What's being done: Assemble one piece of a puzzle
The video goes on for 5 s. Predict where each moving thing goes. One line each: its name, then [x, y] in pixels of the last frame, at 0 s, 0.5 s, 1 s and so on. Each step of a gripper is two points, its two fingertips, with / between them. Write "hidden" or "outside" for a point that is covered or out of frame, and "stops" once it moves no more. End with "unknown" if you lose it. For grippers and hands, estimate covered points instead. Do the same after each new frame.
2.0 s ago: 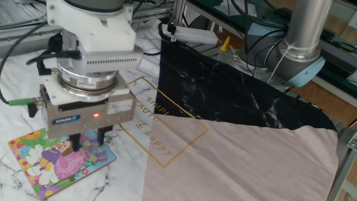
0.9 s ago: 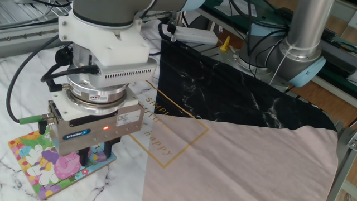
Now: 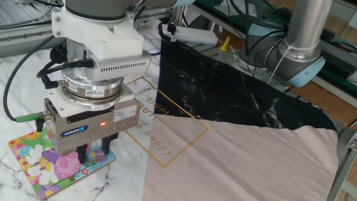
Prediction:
gripper: [98, 153]/[87, 157] [99, 153]/[89, 158] [100, 153]/[89, 158] [101, 153]/[90, 158] [101, 154]/[90, 158] [100, 154]/[89, 159] [101, 154]/[90, 158] [101, 154]/[90, 158] [102, 154]/[91, 158] [101, 154]/[90, 159] [106, 152]/[84, 162]

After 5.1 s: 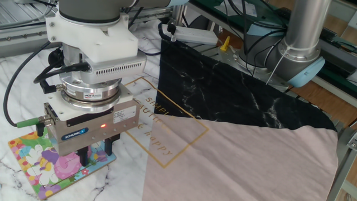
gripper: [106, 153]/[84, 162] [106, 152]/[85, 161] [107, 147]/[85, 156] [110, 144]/[89, 152] [113, 143]/[91, 151] [114, 143]/[92, 151] [114, 145]/[92, 154] [113, 147]/[92, 156] [114, 147]/[92, 155] [116, 144]/[95, 153] [119, 145]/[97, 154]

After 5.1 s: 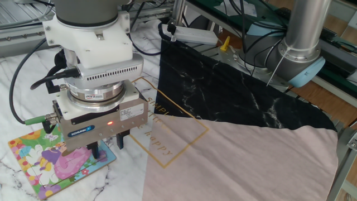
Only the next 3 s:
gripper: [119, 145]/[97, 154] [117, 146]/[96, 155] [119, 144]/[97, 152] [122, 135]/[100, 142] [68, 139]/[63, 138] [35, 121]/[32, 119] [27, 112]/[24, 109]

